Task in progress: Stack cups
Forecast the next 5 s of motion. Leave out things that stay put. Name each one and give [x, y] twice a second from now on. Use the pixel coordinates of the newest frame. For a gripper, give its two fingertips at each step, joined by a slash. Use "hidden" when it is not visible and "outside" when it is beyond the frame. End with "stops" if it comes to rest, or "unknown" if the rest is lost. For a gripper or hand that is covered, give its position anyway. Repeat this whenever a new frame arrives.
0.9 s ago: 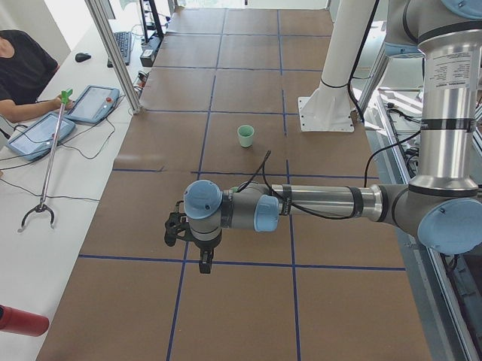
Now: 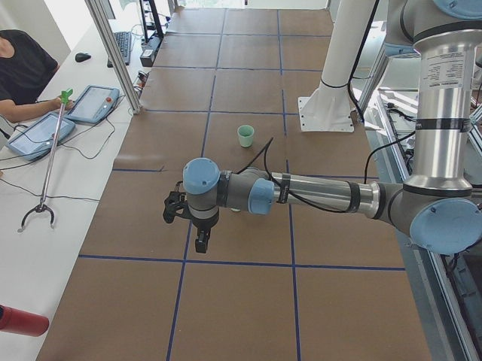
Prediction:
light green cup: [236, 199] [236, 199] [236, 199] [236, 199] [236, 199] [236, 199] [236, 188] [237, 165] [240, 138] [243, 116] [241, 121]
reacher tool with green handle: [50, 163] [50, 163] [50, 163] [50, 163] [50, 163] [50, 163] [50, 163] [50, 162] [52, 158] [53, 154] [53, 154]
black robot gripper: [200, 253]/[202, 248] [212, 220]/[214, 216] [222, 216]/[223, 212] [228, 216]/[228, 212] [233, 215]/[233, 211] [235, 211]/[235, 208] [235, 199]/[235, 196] [237, 173]/[237, 170] [244, 145]/[242, 143] [249, 122]/[247, 121] [247, 126]/[245, 124]

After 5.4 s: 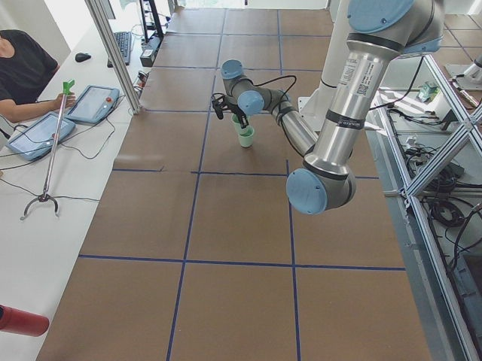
light green cup: [240, 124] [243, 125] [245, 130] [246, 134] stops
reacher tool with green handle: [53, 153] [53, 153] [53, 152] [55, 150] [60, 150] [64, 150] stops
black robot gripper: [246, 128]/[243, 126] [248, 128]/[246, 127] [250, 130]/[247, 128] [243, 141]/[240, 138] [220, 170]/[219, 167] [197, 199]/[199, 196] [199, 234]/[201, 230] [203, 269]/[205, 265] [207, 271]/[208, 267] [210, 273]/[211, 269] [213, 275]/[214, 271]

